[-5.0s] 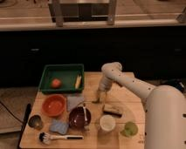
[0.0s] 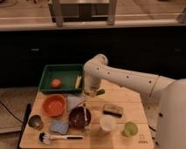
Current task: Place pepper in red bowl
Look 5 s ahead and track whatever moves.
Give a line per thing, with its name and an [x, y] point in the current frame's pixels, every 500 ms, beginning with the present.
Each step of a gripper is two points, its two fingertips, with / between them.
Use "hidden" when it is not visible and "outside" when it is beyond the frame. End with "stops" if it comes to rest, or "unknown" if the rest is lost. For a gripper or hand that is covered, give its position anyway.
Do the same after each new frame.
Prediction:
green pepper: [98, 93] [94, 94] [89, 94] [85, 95] [81, 95] [76, 96] [72, 96] [68, 97] [63, 97] [59, 98] [55, 98]
robot's right gripper: [90, 95]/[90, 94] [85, 97]/[85, 96] [81, 98]/[81, 97] [77, 99]/[77, 98] [73, 100]/[73, 99] [70, 100]/[70, 99] [67, 100]/[66, 99] [63, 100]/[63, 99] [61, 100]/[61, 99] [59, 100]/[58, 99] [56, 100]/[56, 99]

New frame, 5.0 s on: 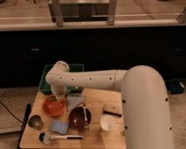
green pepper: [55, 98] [54, 98] [53, 98] [53, 98] [52, 98] [52, 98] [51, 98] [51, 98] [50, 98] stops
robot's right gripper: [56, 100]/[56, 99] [54, 100]/[54, 99] [53, 100]/[53, 99] [53, 100]/[52, 99] [52, 100]/[51, 99] [52, 100]/[51, 99] [52, 99]/[51, 98] stops

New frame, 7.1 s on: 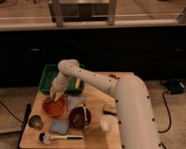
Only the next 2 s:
green pepper: [49, 100] [49, 101] [50, 101] [50, 101] [53, 106]
robot's right gripper: [51, 100]/[50, 100] [52, 101]/[51, 100] [53, 102]/[50, 100] [57, 106]/[45, 96] [59, 107]/[44, 95]

